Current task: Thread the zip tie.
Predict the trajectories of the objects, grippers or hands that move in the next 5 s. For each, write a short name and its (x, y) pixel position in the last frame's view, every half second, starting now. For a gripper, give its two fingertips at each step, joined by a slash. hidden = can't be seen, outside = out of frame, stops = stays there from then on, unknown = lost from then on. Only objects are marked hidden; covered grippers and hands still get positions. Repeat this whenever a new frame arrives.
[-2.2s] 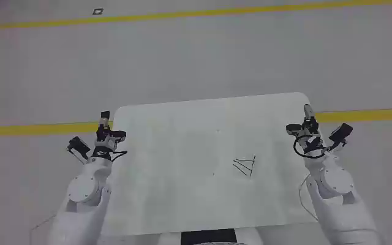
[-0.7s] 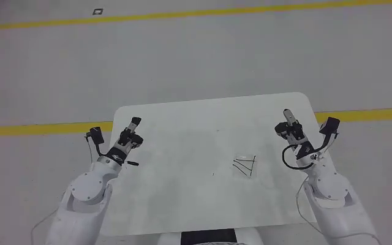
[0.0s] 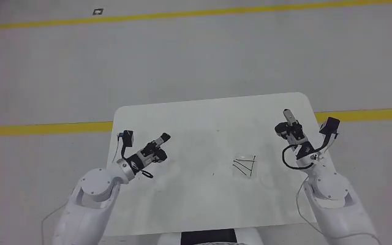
robot's left gripper: (163, 153)/(167, 135) (171, 158)/(176, 146) stops
robot's right gripper: (287, 109)/(280, 125) (287, 109)/(280, 125) (269, 110)/(271, 121) (235, 124)/(256, 122) (233, 137)/(257, 123) (233, 157)/(255, 135) (229, 179)/(247, 155) stops

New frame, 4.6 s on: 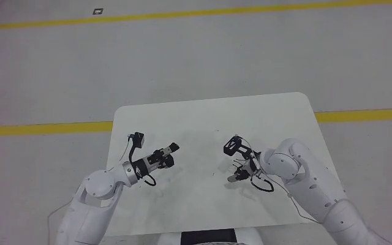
black zip tie: (243, 165) (243, 165) (243, 165) (243, 165) (243, 165) (243, 165) (240, 164) (238, 162) (236, 160) (232, 159) (221, 156)
robot's right gripper: (228, 181)/(247, 158) (227, 180)/(247, 158) (234, 173)/(245, 161) (237, 167)/(242, 162) (238, 164)/(243, 159) (237, 164)/(242, 159) (239, 161)/(240, 160) (239, 157)/(239, 156) (234, 155)/(234, 155) (230, 153)/(231, 153) (219, 151)/(219, 150)

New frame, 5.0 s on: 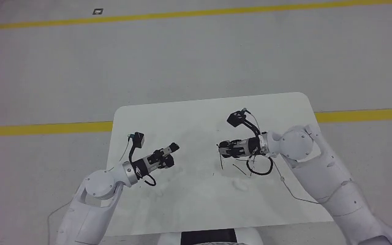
black zip tie: (221, 156) (213, 147) (210, 143) (210, 141) (210, 141) (210, 141) (209, 140) (207, 137) (206, 136) (204, 134) (203, 134)
robot's left gripper: (171, 158)/(176, 146) (171, 158)/(176, 146) (171, 158)/(176, 146) (171, 158)/(176, 146) (164, 152)/(183, 155) (164, 145)/(189, 167) (169, 143)/(194, 169) (174, 142)/(194, 175) (173, 135)/(191, 168) (181, 130)/(193, 164) (181, 125)/(194, 160)
robot's right gripper: (219, 151)/(219, 150) (210, 138)/(210, 138) (210, 137)/(210, 137) (211, 136)/(211, 136) (211, 136)/(211, 136) (211, 136)/(211, 136) (209, 135)/(209, 135) (207, 132)/(208, 132) (207, 131)/(207, 132) (206, 130)/(206, 130) (204, 130)/(204, 130)

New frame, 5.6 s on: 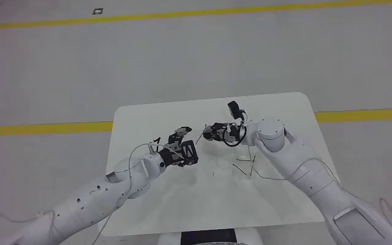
black zip tie: (202, 134) (201, 135) (200, 136) (199, 138) (199, 138) (195, 137) (194, 139) (188, 138) (179, 130) (179, 132) (181, 135)
robot's left gripper: (185, 124)/(196, 158) (190, 126)/(197, 155) (194, 132)/(198, 148) (195, 134)/(198, 145) (197, 139)/(197, 139) (193, 136)/(193, 137) (191, 139)/(191, 139) (189, 140)/(189, 140) (176, 130)/(176, 130) (179, 133)/(179, 133) (181, 136)/(181, 136)
robot's right gripper: (203, 131)/(203, 131) (203, 131)/(203, 131) (202, 132)/(202, 132) (200, 134)/(201, 134) (200, 134)/(200, 134) (201, 127)/(206, 137) (210, 116)/(221, 138) stops

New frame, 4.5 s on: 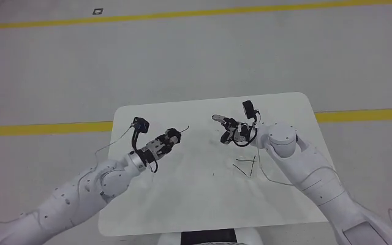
black zip tie: (179, 132) (181, 135) (182, 135) (177, 139) (172, 145) (175, 146) (176, 148) stops
robot's left gripper: (179, 133)/(179, 133) (181, 136)/(181, 136) (182, 136)/(182, 136) (177, 140)/(178, 139) (169, 146)/(169, 146) (171, 148)/(171, 148) (172, 150)/(172, 150) stops
robot's right gripper: (213, 115)/(223, 138) (213, 115)/(223, 138) (213, 115)/(223, 138) (213, 115)/(223, 138) (213, 115)/(223, 138) (213, 115)/(223, 138) (203, 127)/(205, 149) (205, 131)/(201, 154) (204, 130)/(197, 153) (197, 135)/(192, 154) (190, 144)/(188, 149)

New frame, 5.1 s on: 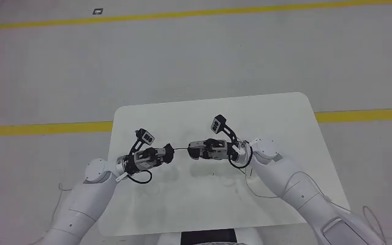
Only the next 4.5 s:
robot's left gripper: (174, 150)/(173, 150) (174, 150)/(173, 150) (174, 150)/(173, 150) (174, 150)/(173, 150) (174, 150)/(173, 150) (179, 159)/(163, 143) (178, 160)/(162, 143) (183, 171)/(173, 154) (187, 171)/(177, 153) (185, 169)/(174, 151)
robot's right gripper: (189, 144)/(188, 149) (187, 147)/(187, 147) (188, 146)/(187, 149) (188, 148)/(188, 148) (189, 147)/(188, 147) (190, 147)/(189, 147) (190, 147)/(189, 147) (185, 152)/(185, 153) (183, 154)/(183, 154) (186, 150)/(186, 151)

